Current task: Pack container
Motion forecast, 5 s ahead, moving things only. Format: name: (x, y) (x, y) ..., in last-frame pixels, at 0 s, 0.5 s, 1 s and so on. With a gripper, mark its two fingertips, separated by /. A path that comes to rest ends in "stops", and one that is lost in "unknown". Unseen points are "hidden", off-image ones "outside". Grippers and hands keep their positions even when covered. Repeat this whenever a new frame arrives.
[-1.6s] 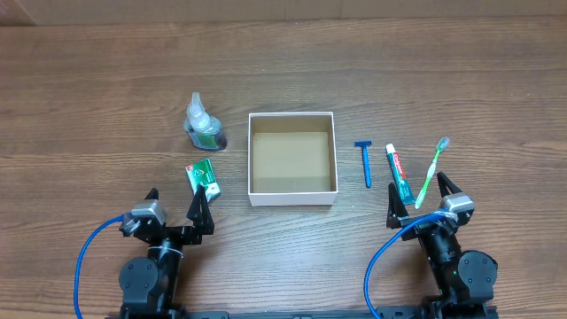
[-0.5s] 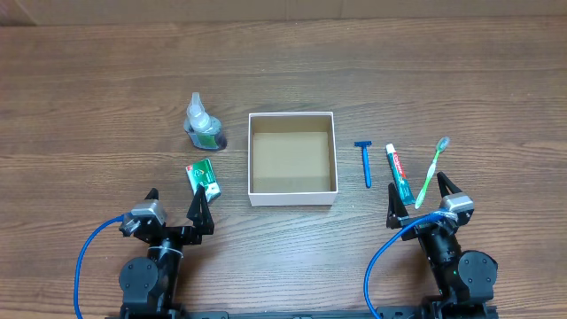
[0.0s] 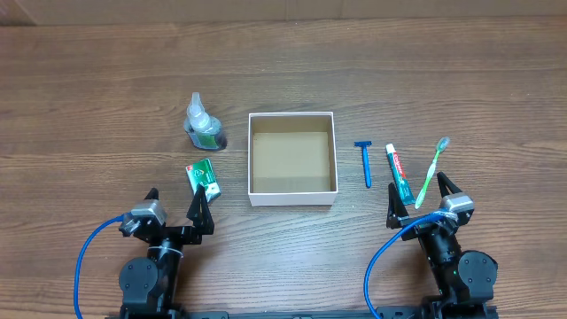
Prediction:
clear soap pump bottle: (205, 128) (205, 128) (205, 128) (205, 128) (203, 128) (207, 132) (208, 128) (221, 121) (259, 128) (283, 130) (277, 131)
left gripper: (154, 188)/(200, 185) (155, 144)/(195, 140) (156, 99)/(190, 94) (181, 104)/(209, 101) (187, 106)/(205, 105) (195, 111)/(214, 111) (199, 108)/(218, 108) (208, 100)/(229, 100) (246, 105)/(267, 105) (276, 108)/(296, 110) (272, 111)/(292, 113)

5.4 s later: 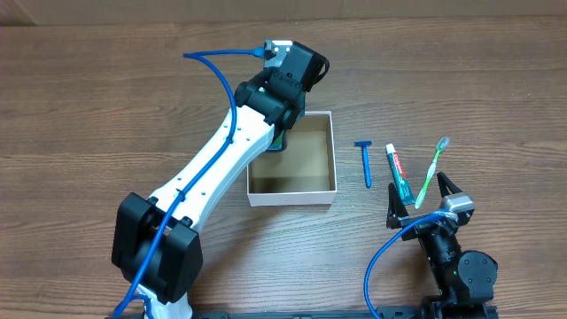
green and white soap packet: hidden hidden hidden (202, 184) (202, 184) (202, 184) (202, 184) (202, 184) (204, 184) (205, 170) (208, 148)
left gripper: (270, 111)/(290, 113) (274, 118)/(293, 121) (267, 120)/(293, 125) (256, 126)/(286, 134) (211, 153)/(244, 151) (189, 186)/(225, 175) (190, 192)/(226, 181) (190, 191)/(226, 180) (193, 189)/(218, 183) (192, 172)/(218, 168) (194, 150)/(222, 145)

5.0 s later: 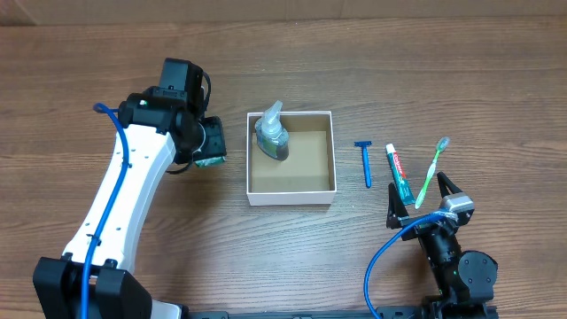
green and white soap packet: (208, 148) (253, 159) (271, 169) (268, 173) stops
left gripper: (194, 150)/(222, 145) (238, 160)/(267, 156) (257, 170)/(286, 167) (255, 171)/(283, 170) (255, 162)/(287, 163) (217, 151)/(248, 146) (167, 140)/(194, 128) stops
right gripper: (392, 183)/(439, 173) (392, 183)/(439, 173) (392, 183)/(439, 173) (392, 183)/(439, 173) (392, 183)/(439, 173) (392, 183)/(439, 173) (392, 183)/(439, 173) (394, 183)/(442, 173) (398, 179)/(447, 171) (382, 165)/(416, 163) (387, 160)/(407, 159)

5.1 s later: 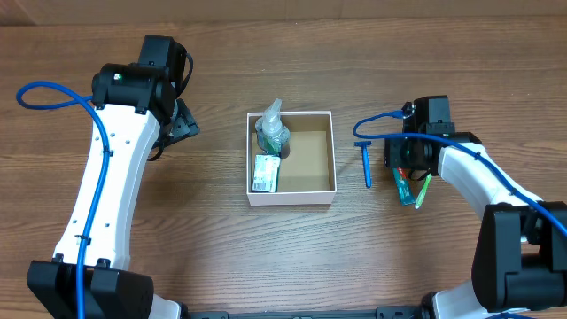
teal and red toothpaste tube: (400, 175) (400, 176) (384, 175) (325, 160) (305, 159) (294, 163) stops
green toothbrush: (431, 172) (431, 172) (431, 172) (431, 172) (431, 172) (431, 172) (431, 172) (431, 172) (431, 172) (422, 172) (381, 155)
right gripper: (388, 159)/(407, 159) (391, 163)/(404, 162) (376, 162)/(389, 161) (318, 149)/(331, 147) (296, 146)/(313, 144) (306, 144)/(332, 145) (368, 145)/(396, 152) (419, 151)/(445, 166) (413, 167)/(441, 178) (416, 169)/(425, 173) (377, 155)/(385, 158)

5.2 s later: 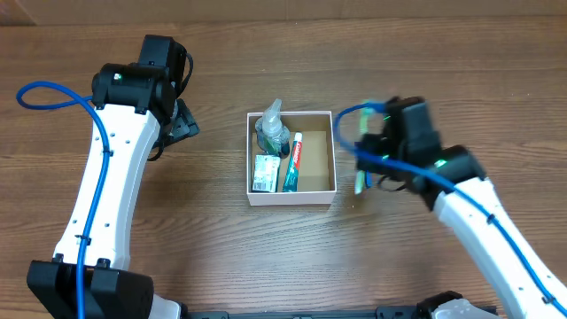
green toothbrush: (362, 147) (330, 156) (313, 160) (307, 161) stops
blue razor: (365, 163) hidden hidden (365, 163) (365, 163) (365, 163) hidden hidden hidden (394, 157) (396, 153)
right gripper: (359, 149)/(367, 151) (331, 157)/(344, 158) (319, 156)/(339, 156) (341, 152)/(364, 160) (357, 150)/(380, 164) (355, 158)/(377, 174) (353, 163)/(370, 175) (366, 162)/(379, 168) (379, 162)/(389, 162) (392, 161)/(398, 155) (399, 159)/(402, 152)

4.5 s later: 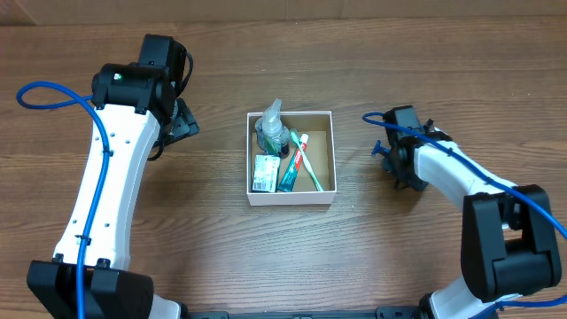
blue razor: (394, 157) (396, 153) (383, 148) (380, 145) (378, 148) (362, 139) (345, 130) (330, 125) (325, 141) (320, 157) (317, 167)
right gripper: (392, 161)/(398, 155) (399, 159)/(402, 152) (384, 152)/(386, 145) (383, 150)/(385, 143) (382, 153)/(385, 147) (364, 144)/(369, 139) (346, 134)/(352, 131) (337, 129)/(347, 128) (363, 143)/(384, 143) (390, 157)/(421, 158) (406, 166)/(443, 167)

